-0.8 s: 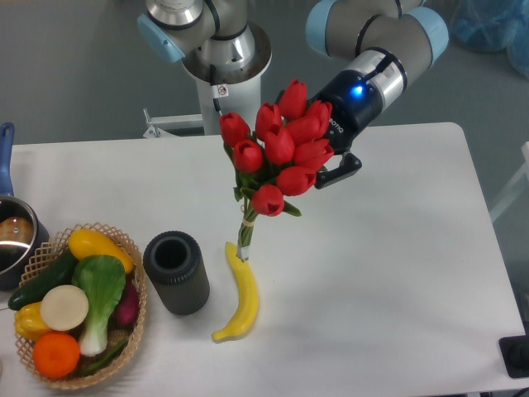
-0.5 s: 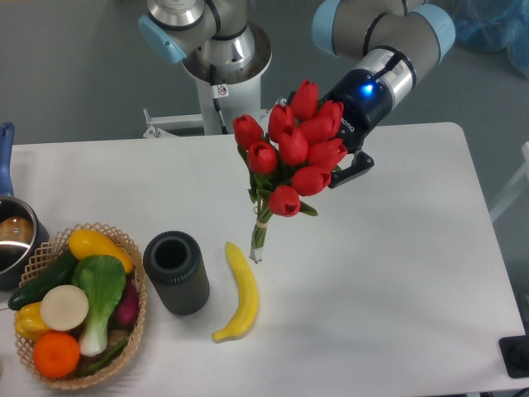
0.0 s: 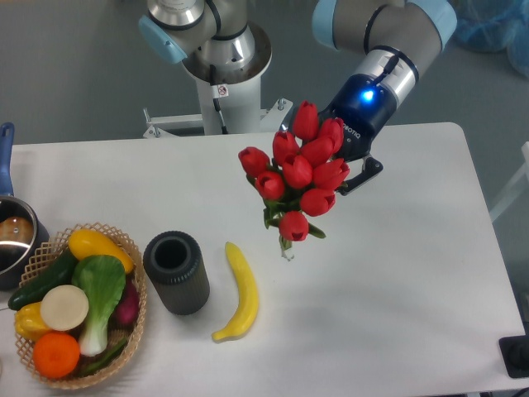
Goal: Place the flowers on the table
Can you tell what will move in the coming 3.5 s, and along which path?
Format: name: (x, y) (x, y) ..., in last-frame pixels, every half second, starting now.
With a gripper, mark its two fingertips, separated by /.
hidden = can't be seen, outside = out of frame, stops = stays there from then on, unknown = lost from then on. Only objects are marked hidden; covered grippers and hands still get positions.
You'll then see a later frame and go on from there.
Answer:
red tulip bouquet: (298, 173) (298, 197) (325, 226) (359, 236) (358, 247) (356, 256) (352, 260) (347, 258)
gripper: (309, 208)/(281, 188) (321, 217)/(292, 202) (350, 228)/(323, 219) (385, 223)/(359, 217) (385, 232)/(361, 226) (377, 240)/(355, 234) (381, 243)/(354, 236) (406, 243)/(361, 232)

